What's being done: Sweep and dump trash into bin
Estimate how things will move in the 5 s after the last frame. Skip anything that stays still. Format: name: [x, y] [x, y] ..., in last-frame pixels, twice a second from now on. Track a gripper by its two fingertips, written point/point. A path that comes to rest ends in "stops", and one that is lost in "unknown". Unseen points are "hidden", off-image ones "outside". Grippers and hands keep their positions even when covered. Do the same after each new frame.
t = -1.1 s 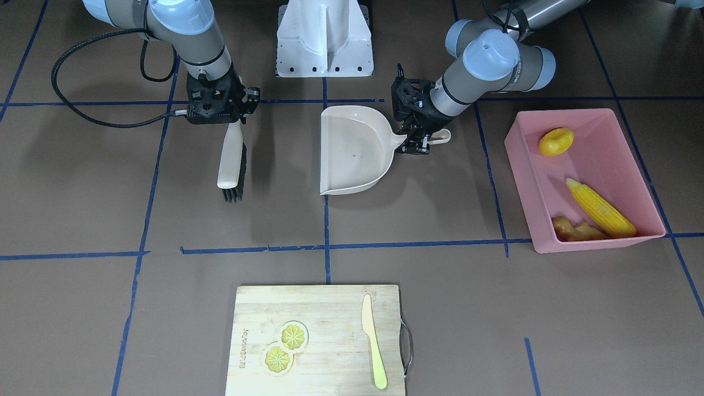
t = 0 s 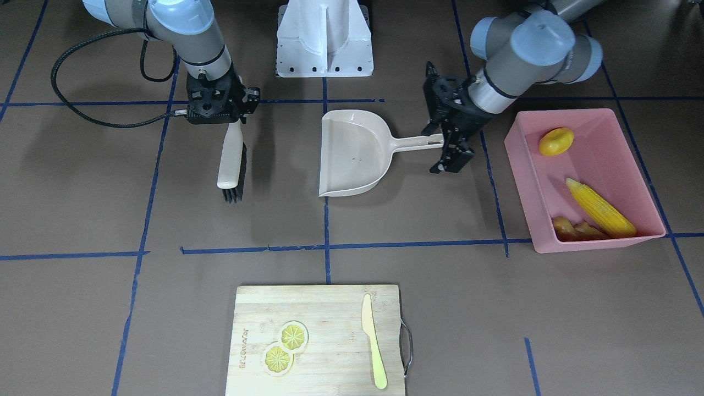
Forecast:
white brush with black bristles: [232, 157] [199, 164] [165, 170] [116, 179] [60, 182] [19, 184] hidden hidden hidden hidden [29, 168]
robot's left gripper: [434, 175]/[425, 140] [526, 195]/[502, 158] [660, 190]/[615, 161] outside outside outside outside outside stops
robot's right gripper: [244, 123]/[233, 124] [223, 124]/[212, 124] [180, 133]/[168, 134] [131, 141]/[118, 143] [62, 144]/[49, 146] [26, 142]/[13, 144] [8, 127]/outside [1, 135]/outside [25, 143]/[15, 144] [37, 142]/[26, 143] [38, 139]/[5, 143]

